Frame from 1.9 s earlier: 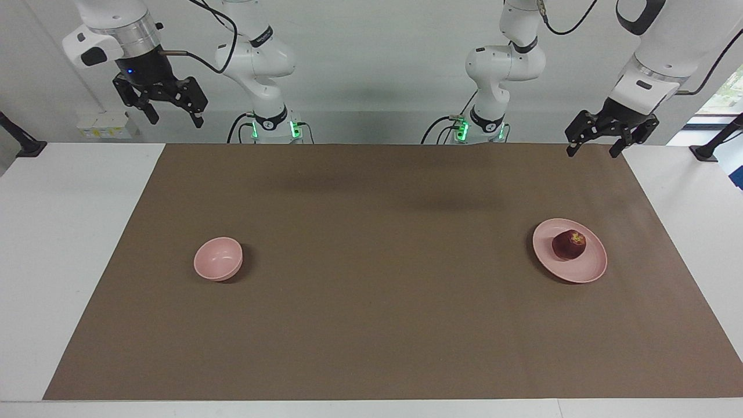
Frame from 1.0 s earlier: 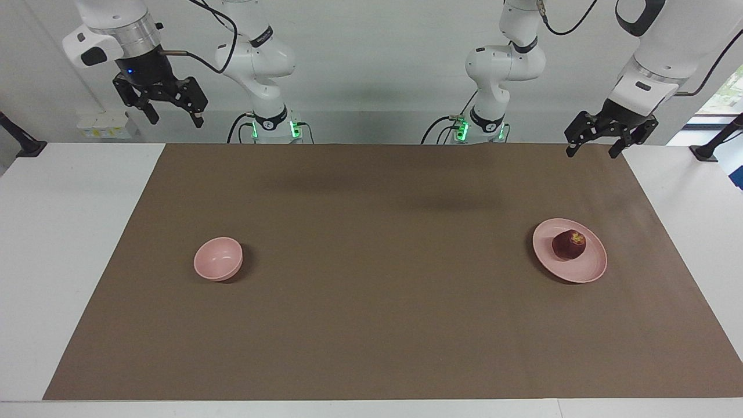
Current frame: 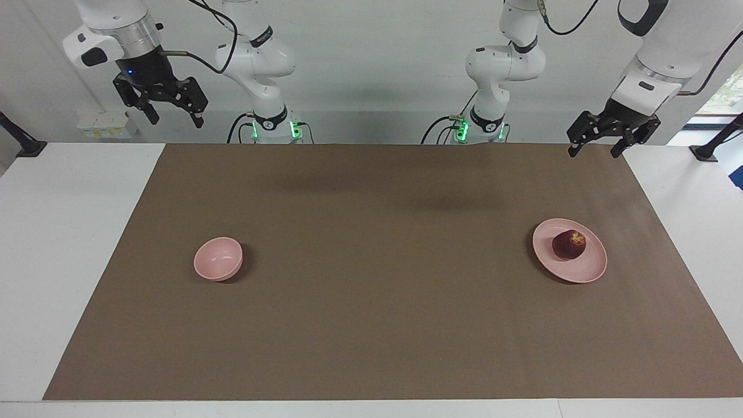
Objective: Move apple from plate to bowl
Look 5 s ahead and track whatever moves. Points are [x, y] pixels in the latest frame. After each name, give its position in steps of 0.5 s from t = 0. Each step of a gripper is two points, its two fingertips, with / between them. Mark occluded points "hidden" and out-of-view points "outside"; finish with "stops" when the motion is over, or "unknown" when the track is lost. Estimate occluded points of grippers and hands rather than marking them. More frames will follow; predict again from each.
red apple: [569, 244] [569, 244] [569, 244] [569, 244] [569, 244] [569, 244] [569, 244] [569, 244] [569, 244] [565, 238] [550, 222]
robot's left gripper: [574, 154]/[613, 154] [575, 153]/[614, 153] [570, 161]/[608, 161] [566, 187]/[602, 186] [565, 215]/[599, 213] [568, 237]/[600, 234] [556, 243]/[587, 241] [557, 251]/[587, 248] [558, 253]/[586, 250] [558, 247]/[580, 244] [546, 233]/[564, 227]

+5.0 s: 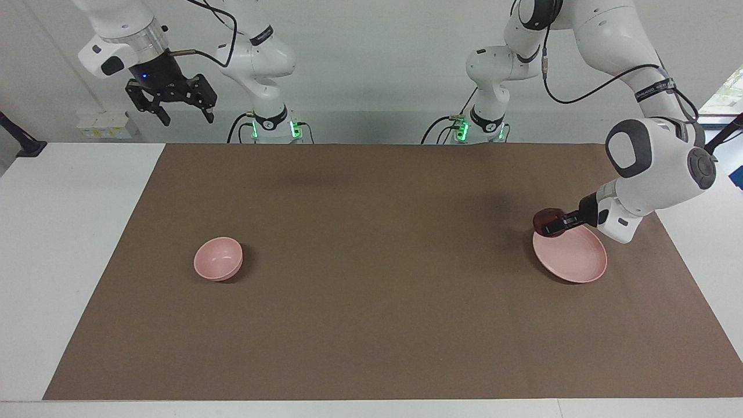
red apple: [549, 222] [488, 205] [431, 182] [379, 162] [331, 150] [308, 136] [296, 129] [292, 126] [291, 124] [284, 129] [271, 140]
robot's left gripper: [544, 232]/[562, 226] [484, 220]/[494, 208] [428, 196]/[436, 180] [377, 180]/[384, 159] [327, 165]/[333, 142] [305, 151]/[310, 127] [293, 143]/[298, 119] [288, 138]/[293, 114] [288, 137]/[293, 113] [295, 147]/[301, 115] [339, 188]/[342, 159]
robot's right gripper: [169, 123]/[210, 121] [184, 138]/[220, 125] [226, 147]/[256, 129] [265, 149]/[287, 125] [281, 141]/[298, 117] [287, 139]/[303, 119] [288, 138]/[304, 120] [289, 136]/[306, 119] [292, 135]/[306, 120] [292, 135]/[307, 121] [266, 150]/[287, 139]

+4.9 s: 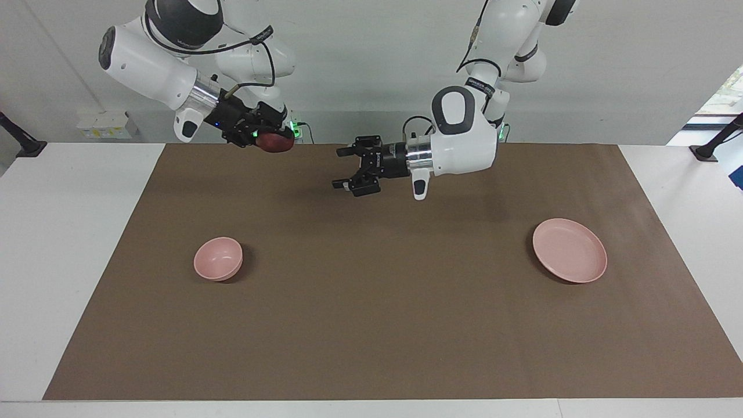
red apple: [275, 136] [234, 174] [221, 226] [217, 243] [214, 253] stops
robot's left gripper: [333, 183]/[337, 154] [380, 217]/[385, 192] [425, 234]/[438, 215] [477, 234]/[498, 221] [528, 217]/[557, 212] [564, 205]/[602, 208] [571, 166]/[611, 169] [566, 153]/[608, 153] [563, 148]/[604, 147] stops
robot's right gripper: [272, 147]/[292, 135] [223, 184]/[251, 176] [204, 235]/[237, 228] [198, 256]/[230, 248] [197, 261]/[228, 253] [200, 265]/[230, 257] [201, 265]/[230, 257] [203, 265]/[232, 258] [199, 265]/[234, 256] [194, 261]/[231, 253] [183, 227]/[223, 222]

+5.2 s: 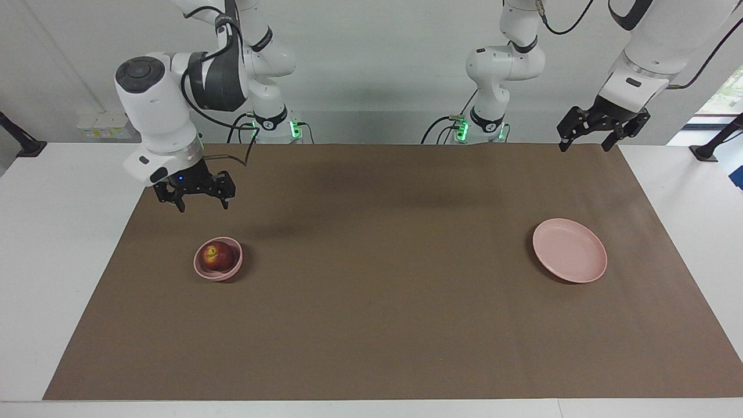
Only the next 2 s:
robot's right gripper: [184, 210]/[224, 208] [179, 174]/[220, 172] [194, 158]/[235, 159] [161, 123]/[204, 126] [153, 119]/[196, 121]

